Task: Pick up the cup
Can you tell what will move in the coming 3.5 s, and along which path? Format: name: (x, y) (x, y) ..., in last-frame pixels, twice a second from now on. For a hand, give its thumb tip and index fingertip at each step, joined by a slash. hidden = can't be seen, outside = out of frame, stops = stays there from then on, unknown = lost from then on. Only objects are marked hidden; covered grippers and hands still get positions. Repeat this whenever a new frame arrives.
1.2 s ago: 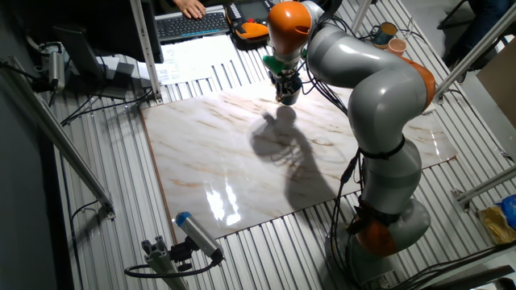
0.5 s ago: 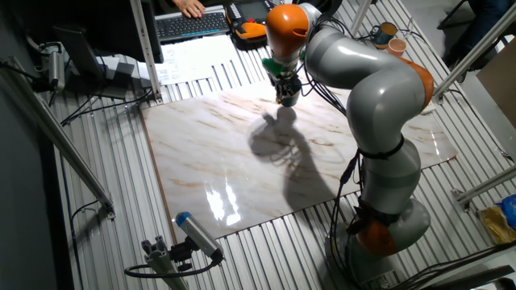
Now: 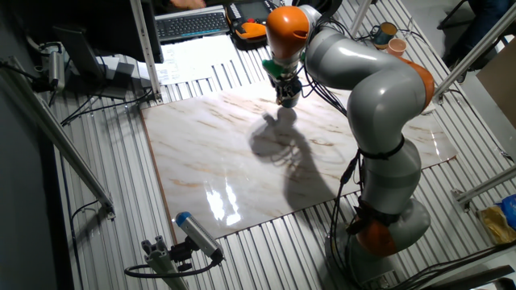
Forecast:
blue and yellow cup: (289, 93) (290, 95) (290, 95) (289, 97) (287, 101) (285, 105) (275, 112) (268, 118)
human hand: (201, 2)/(205, 6) (186, 6)/(192, 10) (180, 7)/(186, 11) (178, 7)/(183, 11) (178, 7)/(184, 11) (179, 7)/(185, 11) (188, 5)/(192, 9) (195, 3)/(198, 8)

